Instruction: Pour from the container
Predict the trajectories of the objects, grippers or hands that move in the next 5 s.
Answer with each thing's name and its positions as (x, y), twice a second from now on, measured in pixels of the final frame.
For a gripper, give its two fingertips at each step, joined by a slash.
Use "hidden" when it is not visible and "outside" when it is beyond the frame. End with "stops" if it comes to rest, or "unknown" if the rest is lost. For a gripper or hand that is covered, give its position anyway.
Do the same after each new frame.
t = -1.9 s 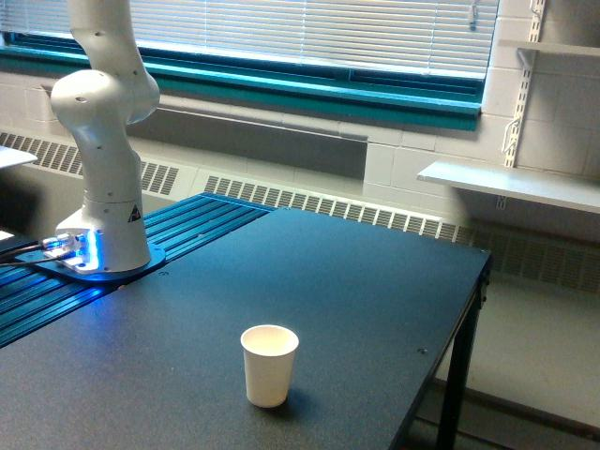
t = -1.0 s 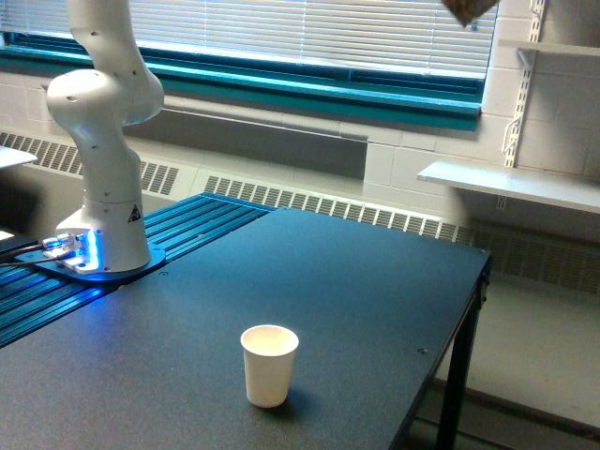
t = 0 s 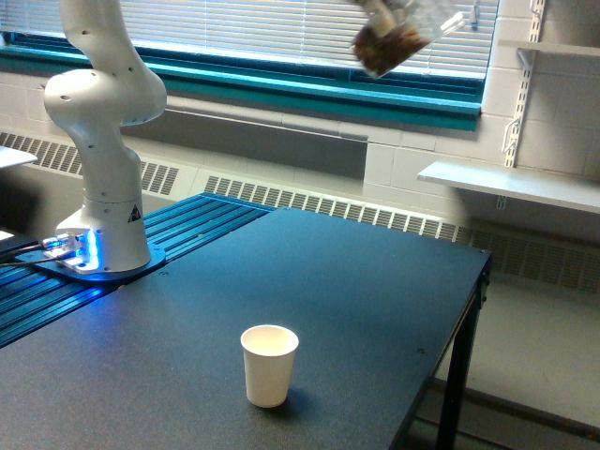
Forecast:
clear plastic cup: (404, 31) (354, 72) (316, 117) (277, 153) (258, 189) (252, 218) (244, 239) (235, 252) (232, 261) (229, 270) (229, 276)
brown nuts: (387, 52) (336, 98) (299, 138) (258, 169) (239, 201) (235, 228) (228, 246) (221, 258) (218, 266) (217, 275) (217, 280)
gripper: (398, 30)/(400, 31) (351, 77)/(354, 77) (311, 121)/(314, 121) (267, 151)/(271, 151) (249, 196)/(253, 195) (248, 220)/(252, 219) (237, 242)/(241, 241) (230, 254)/(234, 252) (226, 262)/(229, 261) (223, 269)/(227, 268) (223, 275)/(227, 274)

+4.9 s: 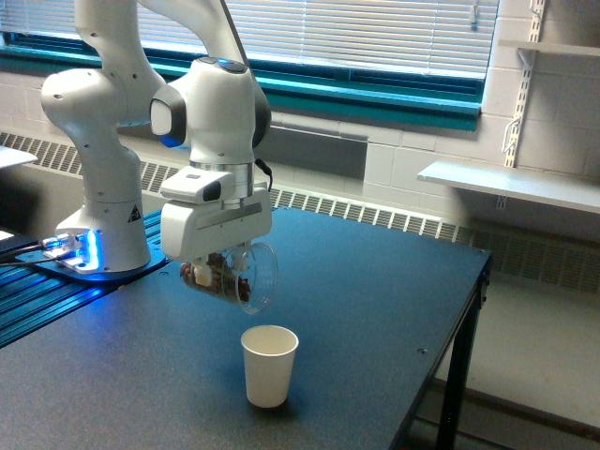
clear plastic cup: (229, 275) (230, 279) (229, 282) (226, 285) (227, 285) (229, 285) (231, 285) stops
brown nuts: (217, 279) (218, 284) (219, 288) (219, 293) (225, 298) (226, 299) (228, 300) (225, 299) (229, 301) (229, 305) (231, 308)
gripper: (223, 274)/(226, 273) (224, 279)/(227, 277) (223, 282)/(226, 280) (219, 284)/(223, 283) (220, 284)/(224, 283) (226, 282)/(229, 281) stops

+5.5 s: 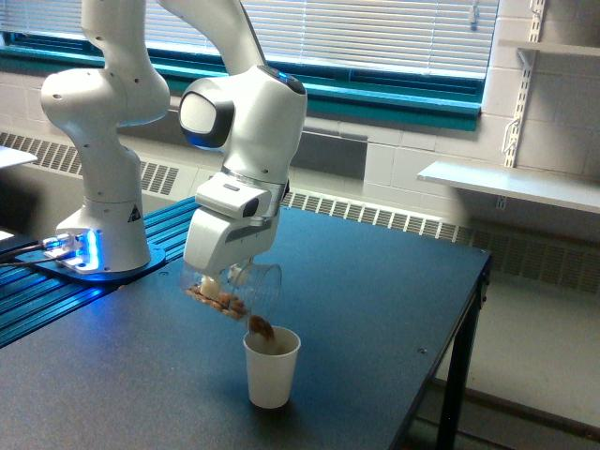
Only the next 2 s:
brown nuts: (233, 310) (236, 318) (248, 336) (261, 357) (269, 371)

